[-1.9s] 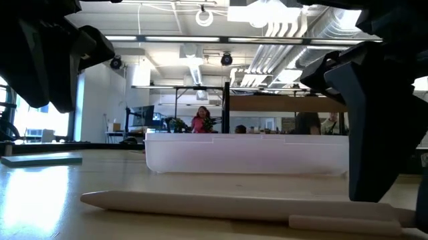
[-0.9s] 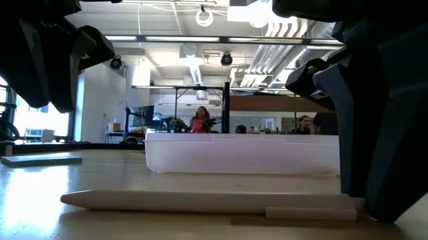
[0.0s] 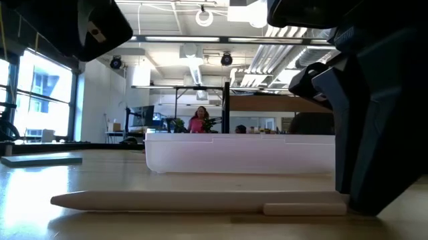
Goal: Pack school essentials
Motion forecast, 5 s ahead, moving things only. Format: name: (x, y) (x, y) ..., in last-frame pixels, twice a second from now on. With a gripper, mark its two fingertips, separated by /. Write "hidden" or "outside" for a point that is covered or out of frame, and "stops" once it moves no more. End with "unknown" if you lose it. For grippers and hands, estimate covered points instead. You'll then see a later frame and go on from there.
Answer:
pale pink pen: (209, 201) (212, 198) (202, 197) (192, 195) (185, 194) (185, 193) (187, 193) (192, 194) (191, 193) (190, 192) (192, 188)
robot's left gripper: (78, 39)/outside (116, 95)/(66, 64) (94, 173)/(35, 177) (109, 176)/(64, 182) (109, 198)/(81, 210) (95, 207)/(92, 208) (89, 208)/(88, 209) (106, 180)/(104, 180) (108, 173)/(97, 176) (117, 180)/(92, 187) (113, 185)/(111, 186)
robot's right gripper: (355, 217)/(350, 214) (347, 214)/(343, 212) (332, 210)/(328, 208) (316, 208)/(313, 206) (309, 206)/(306, 204) (307, 205)/(305, 204) (303, 189)/(296, 187) (293, 84)/(283, 99) (297, 67)/(288, 83) (285, 79)/(276, 95) (276, 154)/(266, 154)

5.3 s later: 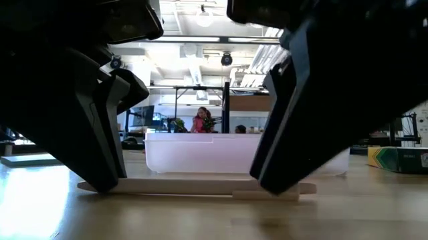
pale pink pen: (197, 187) (204, 188) (210, 188) (215, 189) (217, 187) (225, 181) (224, 124) (249, 127) (264, 129) hidden hidden
robot's left gripper: (119, 184)/(116, 185) (121, 183)/(118, 184) (135, 179)/(133, 180) (137, 176)/(135, 177) (137, 151)/(135, 151) (129, 107)/(127, 107) (117, 103)/(115, 102) (123, 76)/(123, 76) (146, 66)/(146, 65) (145, 77)/(142, 74) (132, 95)/(130, 98)
robot's right gripper: (271, 190)/(261, 180) (287, 222)/(280, 212) (303, 230)/(302, 227) (296, 215)/(294, 213) (283, 196)/(282, 194) (279, 181)/(279, 180) (266, 123)/(266, 123) (273, 114)/(272, 113) (280, 127)/(278, 127) (281, 103)/(277, 101) (287, 52)/(285, 50)

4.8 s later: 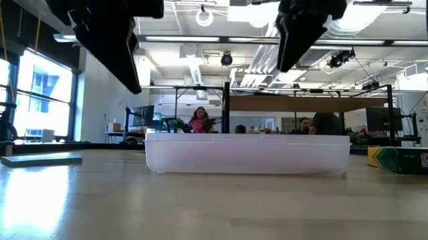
red-handled scissors: (160, 152) (160, 152) (160, 152) (160, 152) (160, 152) (160, 152) (160, 152) (158, 152) (155, 151) (153, 151) (152, 147)
robot's left gripper: (138, 90)/(136, 88) (136, 101)/(134, 107) (157, 114)/(154, 116) (168, 117)/(162, 118) (166, 138)/(160, 139) (169, 143)/(164, 144) (166, 154)/(160, 156) (162, 158)/(159, 159) (162, 157)/(160, 157) (168, 148)/(168, 148) (164, 148)/(164, 148)
robot's right gripper: (283, 71)/(281, 69) (293, 36)/(292, 36) (299, 45)/(298, 43) (302, 39)/(302, 38) (307, 30)/(307, 31) stops

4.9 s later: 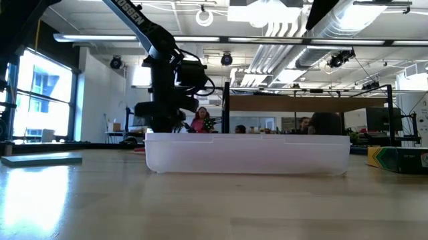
red-handled scissors: (151, 150) (154, 136) (173, 97) (200, 60) (224, 52) (228, 72) (227, 84) hidden hidden hidden hidden
robot's left gripper: (164, 148)/(164, 148) (166, 133)/(166, 133) (185, 94)/(185, 94) (225, 32)/(225, 32) (256, 13)/(256, 12) (259, 47)/(259, 47) (259, 57)/(259, 55) (259, 65)/(262, 60) (251, 42)/(251, 37) (218, 66)/(218, 63) (191, 73)/(191, 71)
robot's right gripper: (307, 30)/(307, 31) (307, 30)/(307, 31) (306, 30)/(307, 31) (306, 30)/(307, 31) (305, 30)/(306, 31) (305, 29)/(306, 30) (305, 29)/(306, 30) (305, 30)/(306, 30) (314, 31)/(314, 33) (339, 57)/(336, 58) (367, 84)/(363, 83)

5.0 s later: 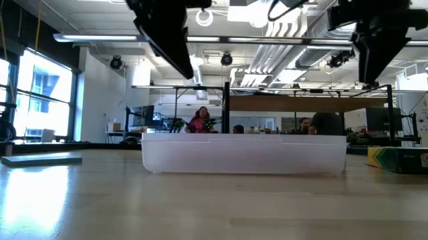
robot's left gripper: (191, 73)/(191, 71) (158, 70)/(158, 68) (134, 57)/(134, 55) (136, 61)/(136, 61) (137, 63)/(137, 62) (137, 62)/(137, 61) (138, 62)/(137, 61) (138, 62)/(138, 61) (138, 62)/(138, 61) (153, 53)/(154, 51) (172, 37)/(173, 34)
robot's right gripper: (367, 84)/(363, 83) (385, 87)/(385, 89) (376, 83)/(389, 90) (382, 83)/(419, 91) (390, 99)/outside (392, 109)/outside (385, 114)/outside (385, 128)/outside (388, 141)/outside (380, 153)/outside (396, 160)/outside

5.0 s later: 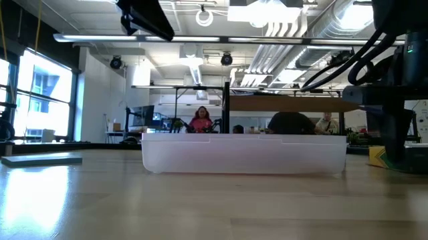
yellow and green crayon box: (407, 159) (397, 153) (344, 123) (280, 88) (263, 81) (286, 123) (288, 139) (288, 150) stops
robot's left gripper: (172, 37)/(173, 34) (178, 31)/(179, 28) (170, 38)/(171, 35) (156, 42)/(157, 39) (146, 48)/(147, 45) (139, 52)/(140, 49) (139, 51)/(139, 49) (137, 48)/(136, 45) (127, 54)/(126, 52) (124, 59)/(119, 51) (116, 65)/(108, 58)
robot's right gripper: (396, 160)/outside (385, 155)/outside (330, 117)/(361, 121) (277, 83)/(292, 91) (275, 83)/(271, 92) (299, 124)/(285, 127) (297, 127)/(280, 129) (289, 123)/(279, 126) (274, 86)/(274, 88) (286, 67)/(288, 66) (286, 38)/(290, 39)

